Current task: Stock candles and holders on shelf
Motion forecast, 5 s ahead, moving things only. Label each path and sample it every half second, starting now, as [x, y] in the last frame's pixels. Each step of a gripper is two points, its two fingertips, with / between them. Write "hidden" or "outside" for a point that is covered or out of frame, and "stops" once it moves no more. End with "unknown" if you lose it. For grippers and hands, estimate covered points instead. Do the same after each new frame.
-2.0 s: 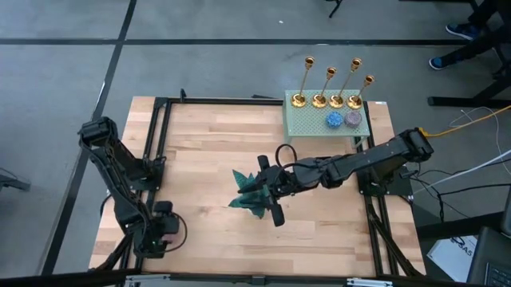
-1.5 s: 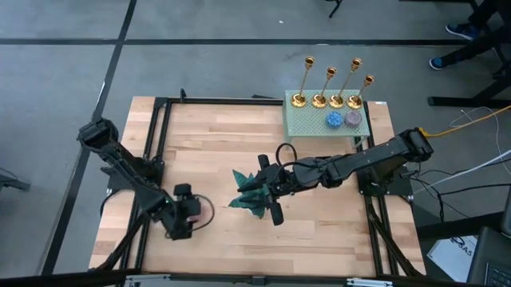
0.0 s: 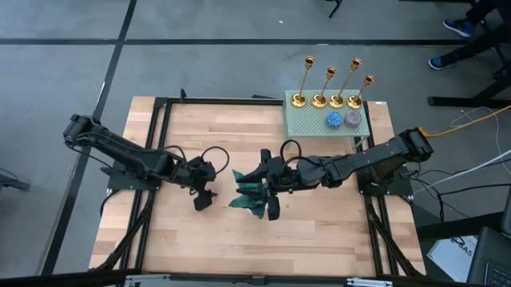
pink candle tin: hidden [210, 198] [210, 198] hidden hidden hidden hidden hidden [214, 171] [223, 162] [233, 162]
robot's left gripper: [214, 181]/[217, 195] [218, 179]/[223, 190] [222, 179]/[224, 192] [219, 178]/[222, 192] [211, 182]/[215, 199] [210, 184]/[213, 201] [208, 187]/[213, 200] [211, 178]/[217, 190] [215, 168]/[218, 178] [224, 160]/[225, 170] [237, 162]/[233, 170]
robot's right gripper: [237, 190]/[236, 181] [236, 185]/[235, 175] [236, 186]/[235, 176] [236, 186]/[235, 176] [236, 188]/[236, 178] [237, 188]/[236, 179] [237, 188]/[237, 179] [236, 186]/[236, 176] [236, 179]/[234, 169] [236, 167]/[235, 152] [237, 168]/[233, 148]

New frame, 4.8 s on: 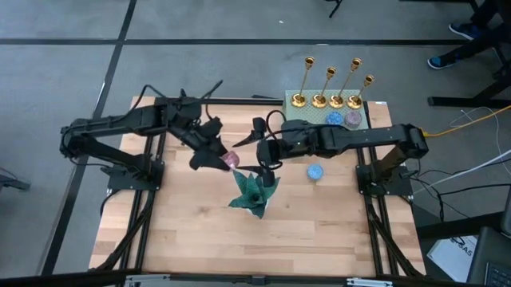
pink candle tin: [230, 160] [237, 163] [237, 163] [270, 140] [290, 132] hidden hidden hidden hidden hidden hidden
robot's left gripper: [231, 159]/[229, 168] [239, 164]/[235, 172] [238, 163]/[234, 171] [245, 153]/[240, 165] [246, 151]/[241, 164] [242, 149]/[241, 163] stops
robot's right gripper: [236, 167]/[233, 146] [237, 170]/[234, 153] [238, 169]/[235, 155] [264, 150]/[265, 138] [298, 135]/[303, 125] [302, 130]/[308, 122] [306, 128]/[312, 118] [300, 126]/[309, 114] [292, 130]/[304, 117] [284, 126]/[290, 119] [284, 135]/[285, 135]

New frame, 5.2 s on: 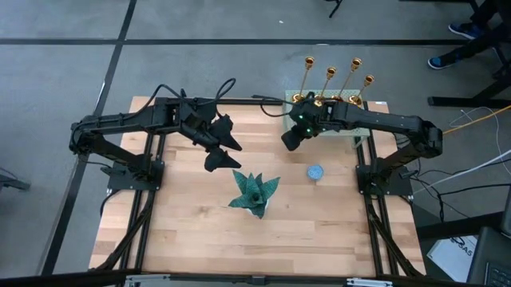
robot's left gripper: [241, 150]/[241, 166] [241, 149]/[241, 165] [241, 149]/[241, 165] [241, 147]/[242, 164] [241, 147]/[242, 164] [241, 147]/[242, 164] [249, 153]/[250, 173] [253, 148]/[256, 166] [253, 144]/[256, 157] [250, 148]/[252, 156] [247, 158]/[248, 163]
robot's right gripper: [290, 135]/[290, 135] [303, 126]/[303, 126] [310, 126]/[310, 126] [306, 115]/[306, 115] [308, 116]/[309, 116] [296, 123]/[296, 123] [297, 167]/[297, 165] stops

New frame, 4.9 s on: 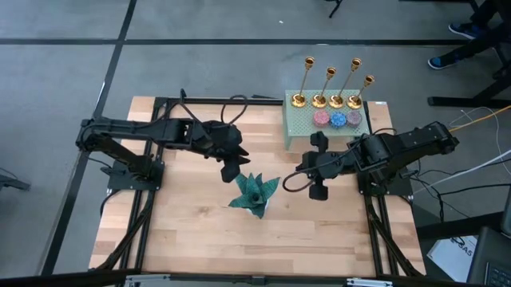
robot's left gripper: [248, 155]/[250, 161] [237, 161]/[237, 161] [247, 137]/[247, 137] [251, 135]/[251, 135] [252, 145]/[252, 145] [253, 154]/[253, 154] [254, 153]/[254, 154] stops
robot's right gripper: [297, 170]/[297, 169] [294, 169]/[294, 167] [289, 162]/[289, 160] [295, 174]/[296, 169] [309, 174]/[314, 159] [315, 172]/[321, 157] [314, 189]/[320, 175] [312, 186]/[317, 171] [310, 179]/[318, 165] stops

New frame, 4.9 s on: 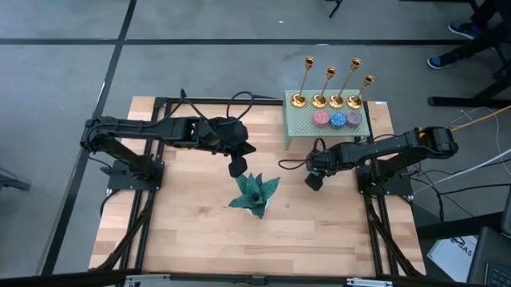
light blue candle tin: [315, 172] [314, 171] [304, 168] [296, 158] [290, 136] [295, 124] [300, 121] [304, 120] stops
robot's left gripper: [255, 150]/[255, 150] [255, 150]/[255, 150] [255, 150]/[255, 150] [252, 144]/[252, 145] [239, 125]/[240, 125] [228, 117]/[229, 117] stops
robot's right gripper: [311, 179]/[322, 166] [309, 178]/[317, 168] [299, 179]/[306, 169] [292, 168]/[298, 155] [286, 145]/[294, 134] [290, 131]/[299, 120] [296, 122]/[306, 112] [298, 128]/[308, 118] [295, 125]/[306, 115] [293, 119]/[306, 106] [289, 107]/[304, 99]

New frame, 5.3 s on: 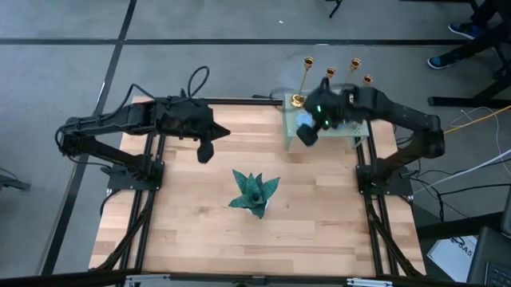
robot's left gripper: [230, 132]/[230, 132] [236, 143]/[236, 143] [212, 136]/[212, 136] [203, 138]/[203, 138] [202, 144]/[202, 144] [203, 148]/[203, 148] [205, 158]/[205, 158] stops
robot's right gripper: [298, 131]/[311, 116] [302, 182]/[305, 162] [313, 191]/[313, 173] [312, 193]/[308, 172] [313, 190]/[309, 167] [316, 191]/[309, 168] [318, 194]/[310, 170] [321, 198]/[312, 175] [329, 194]/[320, 171] [324, 190]/[318, 166] [323, 183]/[320, 160]

